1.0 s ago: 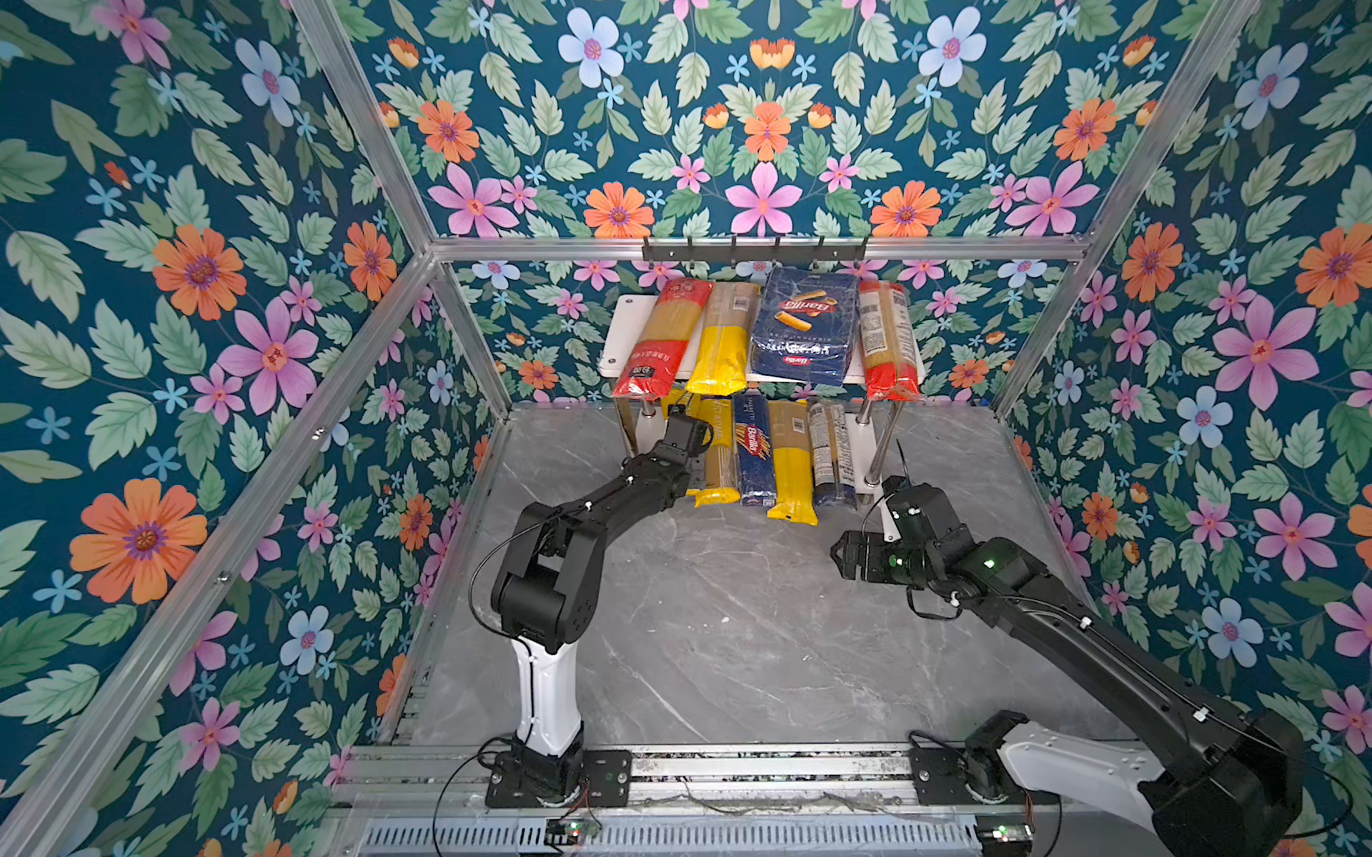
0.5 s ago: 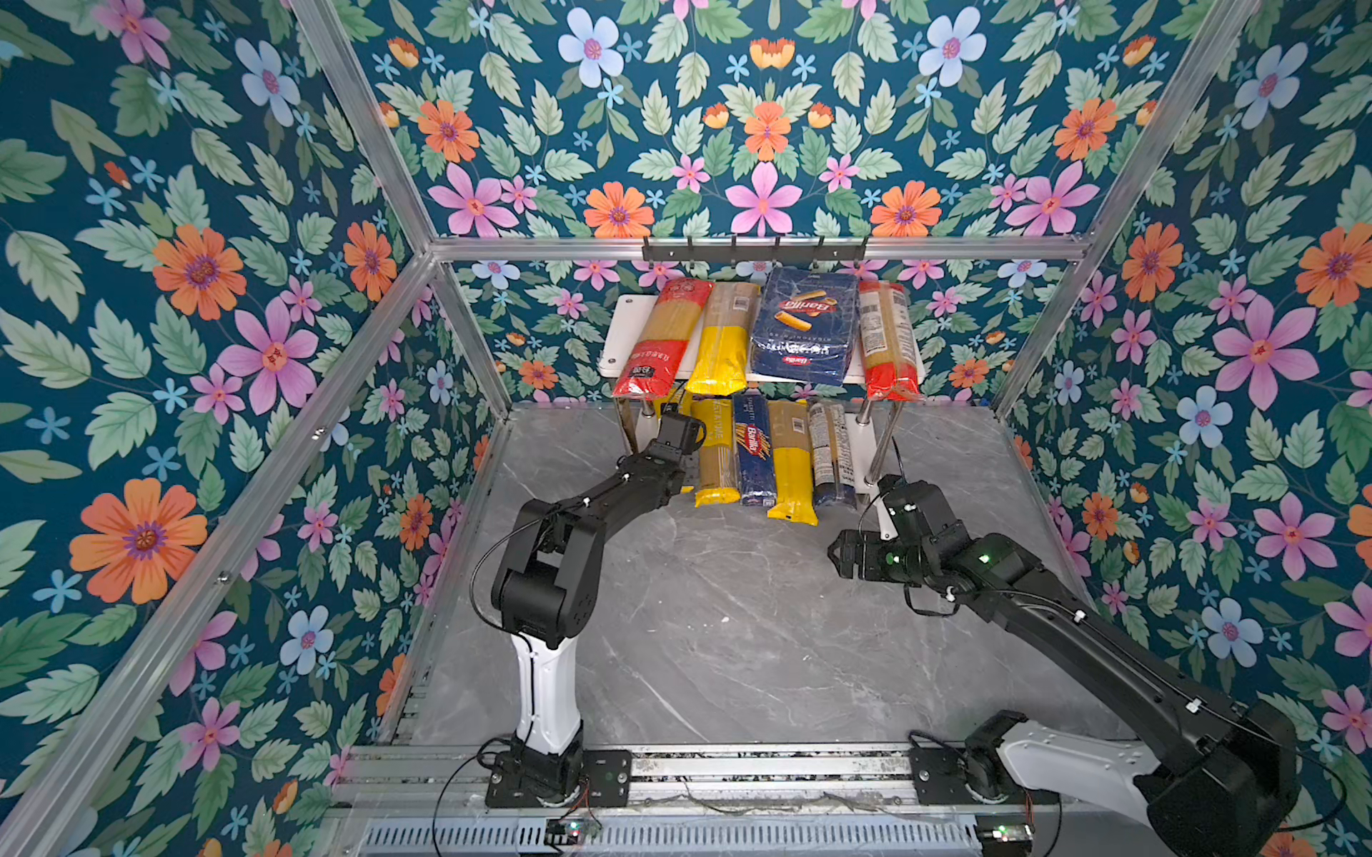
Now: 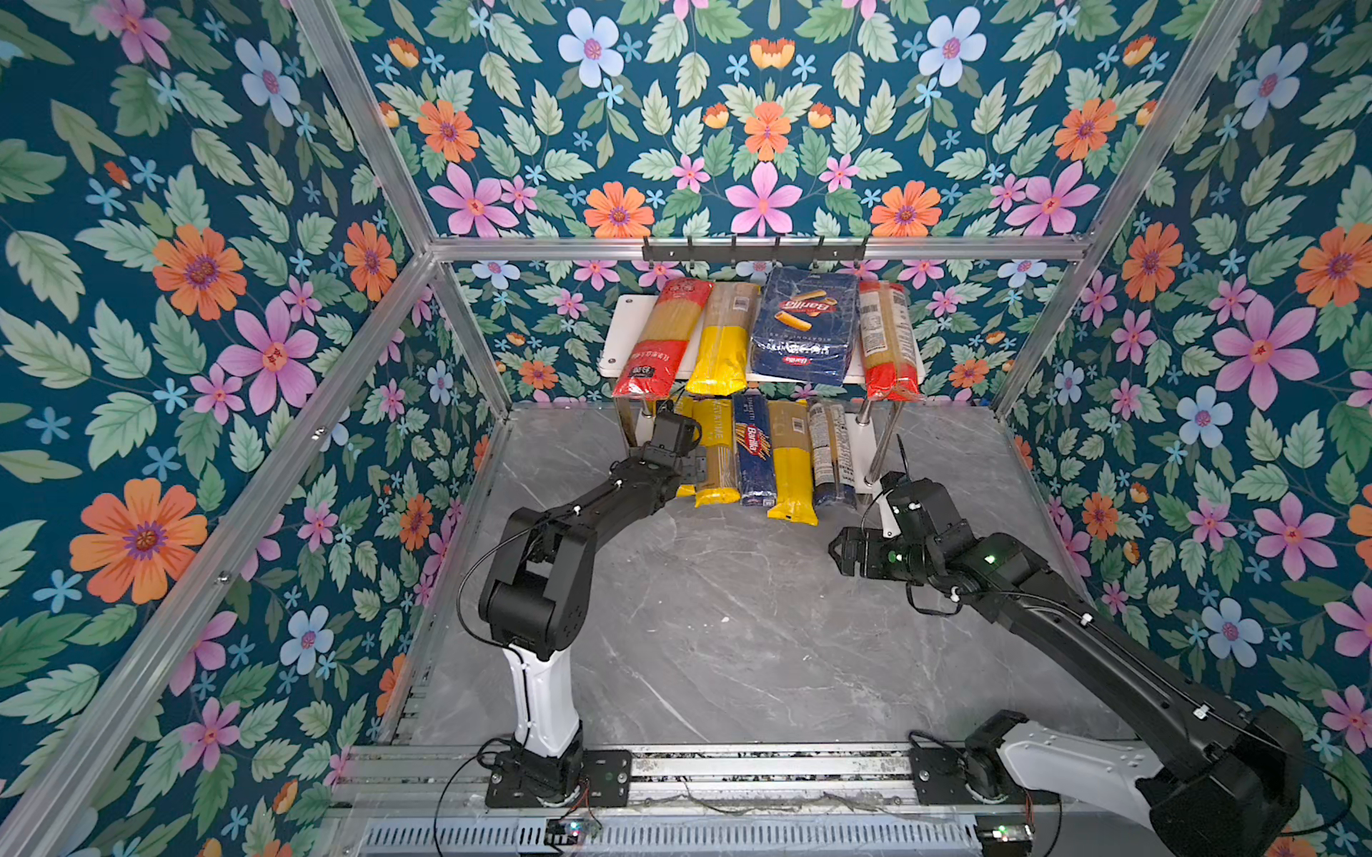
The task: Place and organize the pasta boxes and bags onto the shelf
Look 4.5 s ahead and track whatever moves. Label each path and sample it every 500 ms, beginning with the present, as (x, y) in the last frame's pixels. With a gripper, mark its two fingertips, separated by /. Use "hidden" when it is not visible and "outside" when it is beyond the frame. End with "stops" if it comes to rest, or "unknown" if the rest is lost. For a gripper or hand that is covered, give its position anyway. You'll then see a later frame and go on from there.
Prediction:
robot's left gripper: (646, 457)/(692, 455) (640, 492)/(691, 489) (596, 543)/(651, 535) (556, 560)/(614, 546) (545, 532)/(600, 522) (534, 524)/(588, 513) stops
robot's right gripper: (831, 548)/(881, 552) (834, 557)/(886, 562) (861, 586)/(915, 593) (893, 587)/(953, 590) (938, 543)/(997, 560) (946, 532)/(1003, 548) (919, 537)/(971, 546) (913, 521)/(962, 525) stops

